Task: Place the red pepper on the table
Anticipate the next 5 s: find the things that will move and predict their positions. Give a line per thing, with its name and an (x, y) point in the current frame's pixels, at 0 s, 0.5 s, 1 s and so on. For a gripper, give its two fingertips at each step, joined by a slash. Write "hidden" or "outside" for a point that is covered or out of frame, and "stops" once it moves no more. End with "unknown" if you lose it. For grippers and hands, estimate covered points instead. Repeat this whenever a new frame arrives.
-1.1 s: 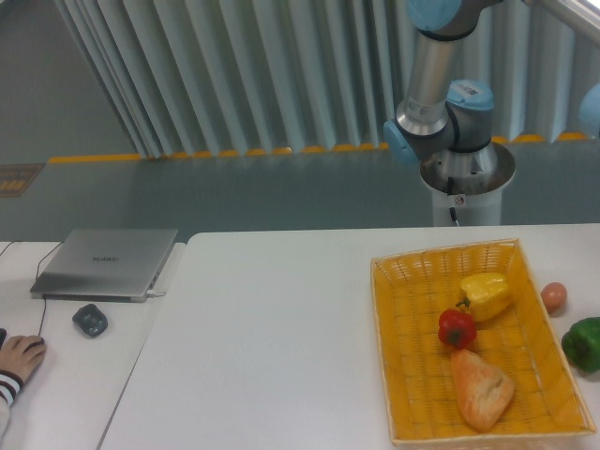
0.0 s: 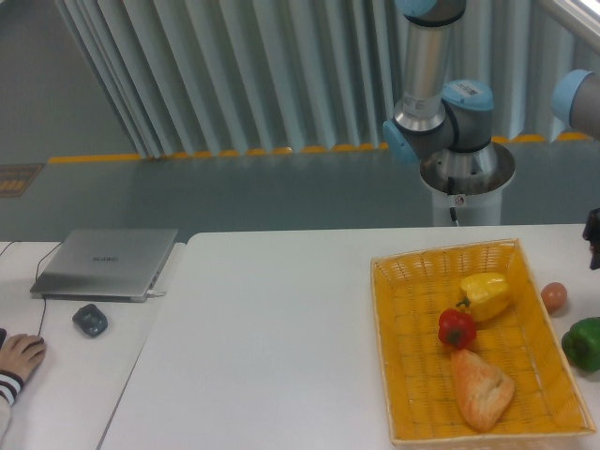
red bell pepper: (457, 329) (457, 329) (457, 329) (457, 329) (457, 329) (457, 329) (457, 329) (456, 327) (456, 320) (474, 313) (559, 305)
gripper: outside (587, 298)/(538, 269) (516, 298)/(465, 275) (465, 312)/(420, 290) (474, 318)/(430, 298) (480, 326)/(434, 305) (477, 333)/(432, 313) (480, 340)/(439, 322) (468, 338)/(450, 330) (467, 323)/(448, 316) (566, 313)/(543, 306)

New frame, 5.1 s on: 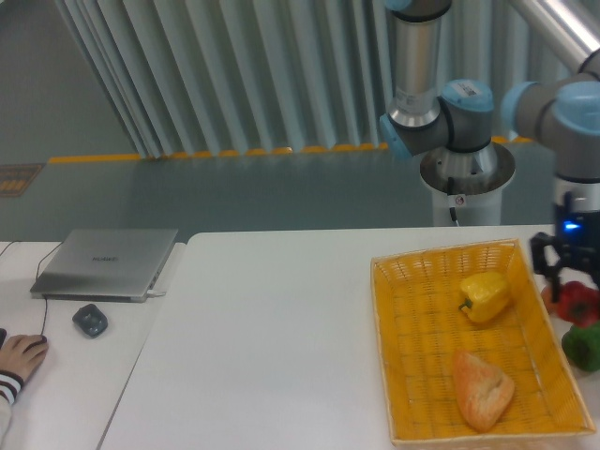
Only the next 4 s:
gripper: outside/(578, 305) outside outside outside outside outside outside outside outside

